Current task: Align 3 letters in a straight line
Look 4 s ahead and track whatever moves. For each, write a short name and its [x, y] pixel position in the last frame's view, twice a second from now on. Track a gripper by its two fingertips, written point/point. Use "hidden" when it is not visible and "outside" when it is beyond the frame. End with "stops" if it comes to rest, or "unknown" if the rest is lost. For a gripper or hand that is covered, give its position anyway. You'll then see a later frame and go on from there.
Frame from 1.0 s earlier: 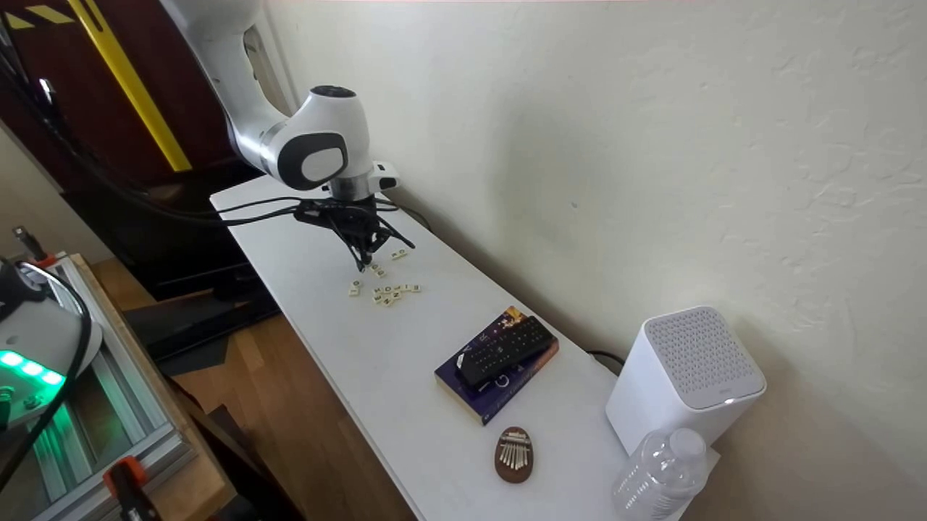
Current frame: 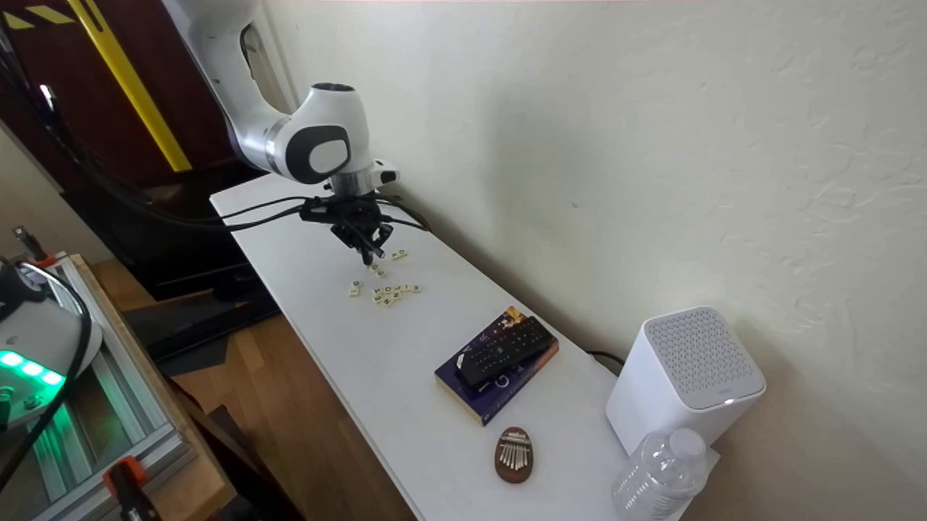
gripper: [369, 263]/[369, 263] [372, 266]/[372, 266] [372, 266]/[371, 266] [372, 262]/[371, 262] [370, 260]/[370, 260] [371, 259]/[371, 259] [381, 260]/[367, 251] [385, 259]/[360, 240] [384, 257]/[358, 238]

